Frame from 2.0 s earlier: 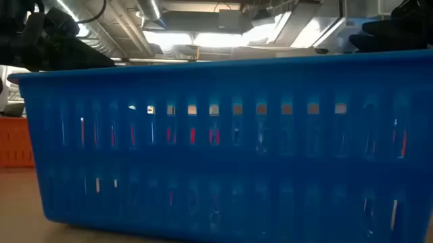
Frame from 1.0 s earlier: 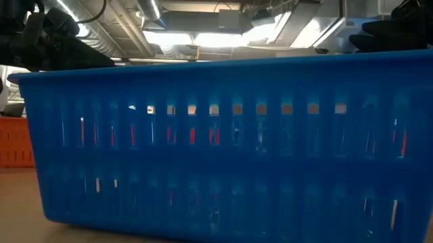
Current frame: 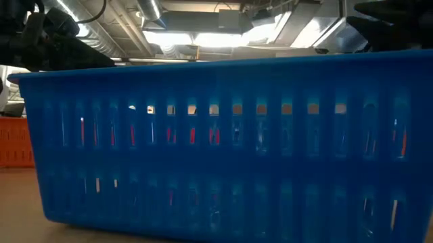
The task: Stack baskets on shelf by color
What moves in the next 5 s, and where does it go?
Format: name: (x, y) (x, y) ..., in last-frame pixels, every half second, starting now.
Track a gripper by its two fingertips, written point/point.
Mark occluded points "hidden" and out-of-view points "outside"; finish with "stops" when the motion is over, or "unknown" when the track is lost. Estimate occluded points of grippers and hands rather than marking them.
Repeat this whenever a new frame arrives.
robot's left gripper: (117, 66)/(114, 63) (117, 66)/(114, 63) (117, 66)/(114, 63) (116, 57)/(113, 53) (112, 34)/(108, 30) (116, 30)/(112, 26) (117, 28)/(113, 24) (115, 21)/(112, 17) (121, 14)/(118, 10) (121, 14)/(118, 10) (124, 17)/(121, 13)
robot's right gripper: (353, 8)/(346, 18) (329, 19)/(329, 19) (343, 22)/(343, 22) (389, 7)/(390, 10) (373, 41)/(375, 44) (378, 59)/(380, 62) (371, 76)/(371, 77) (372, 74)/(374, 79) (395, 114)/(397, 118) (390, 123)/(392, 126) (397, 151)/(397, 151)

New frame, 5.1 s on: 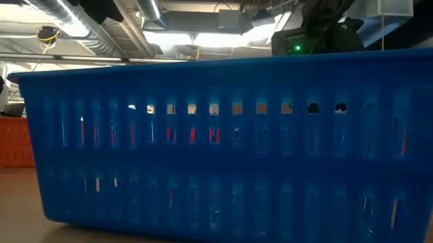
orange plastic basket: (379, 155) hidden (329, 55) hidden hidden hidden hidden hidden hidden hidden hidden
robot's left gripper: (124, 18)/(121, 14) (124, 18)/(121, 13) (129, 11)/(126, 8) (131, 15)/(127, 12) (131, 15)/(128, 12) (131, 15)/(128, 12) (131, 15)/(127, 12) (131, 15)/(128, 11) (130, 16)/(127, 12) (122, 5)/outside (123, 5)/outside
robot's right gripper: (397, 150)/(397, 150) (366, 76)/(366, 76) (307, 54)/(307, 54) (319, 71)/(319, 71) (330, 86)/(331, 86) (322, 90)/(327, 90) (309, 67)/(314, 68) (293, 12)/(294, 17) (297, 4)/(294, 11) (305, 32)/(300, 41) (326, 88)/(319, 93)

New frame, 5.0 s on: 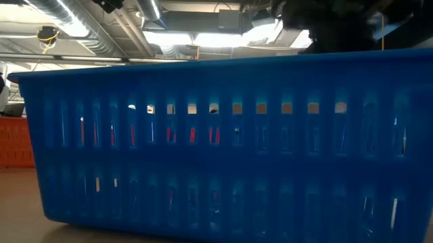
blue plastic basket: hidden hidden hidden (274, 74) (278, 34) (288, 44) (288, 56) hidden hidden hidden hidden
robot's left gripper: (123, 5)/outside (124, 6)/(119, 1) (124, 6)/(119, 1) (124, 6)/(119, 1) (124, 6)/(119, 1) (130, 10)/(127, 5) (135, 14)/(133, 10) (135, 14)/(133, 10) (135, 14)/(133, 10) (136, 20)/(136, 15) (140, 68)/(144, 64)
robot's right gripper: (326, 88)/(319, 93) (336, 114)/(328, 117) (333, 143)/(325, 144) (289, 101)/(289, 101) (301, 25)/(301, 25) (304, 40)/(304, 40) (313, 65)/(313, 65) (317, 85)/(317, 85) (319, 82)/(316, 83) (303, 44)/(301, 46) outside

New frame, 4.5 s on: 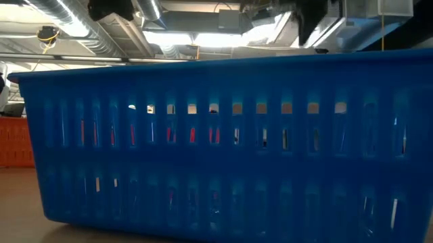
red plastic basket: (191, 155) (191, 155) (191, 155) (191, 155) (194, 132) (202, 74) (211, 16) (230, 31) (253, 65) hidden hidden
robot's left gripper: (136, 20)/(136, 15) (140, 68)/(144, 64) (138, 116)/(143, 114) (143, 130)/(147, 129) (143, 143)/(143, 143) (153, 66)/(153, 66) (197, 13)/(197, 13) (230, 35)/(230, 35) (239, 69)/(239, 69) (237, 77)/(237, 77) (238, 76)/(239, 76)
robot's right gripper: (303, 44)/(301, 46) outside outside outside outside outside outside outside stops

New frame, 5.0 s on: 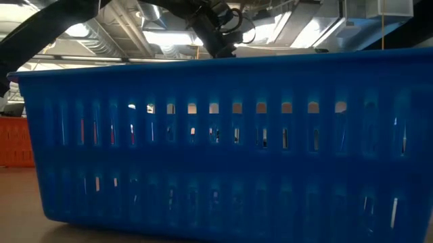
orange plastic basket: hidden hidden hidden hidden hidden hidden hidden hidden hidden (407, 42) (363, 7)
robot's left gripper: (238, 76)/(239, 76) (224, 55)/(225, 55) outside outside outside outside outside outside outside outside outside
robot's right gripper: outside outside outside outside outside outside outside outside outside (420, 50)/(420, 50) (354, 16)/(354, 17)

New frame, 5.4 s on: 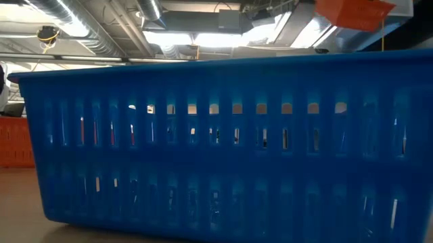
orange plastic basket: (354, 9) (338, 1) (319, 14) (344, 51) (348, 57) hidden hidden hidden hidden hidden hidden
robot's right gripper: (360, 8)/(360, 8) outside (326, 17)/(326, 17) (351, 45)/(351, 45) (354, 52)/(354, 52) (353, 53)/(353, 53) (360, 66)/(360, 66) (357, 66)/(361, 66) (352, 53)/(358, 53) (356, 51)/(356, 51) (355, 63)/(355, 63)

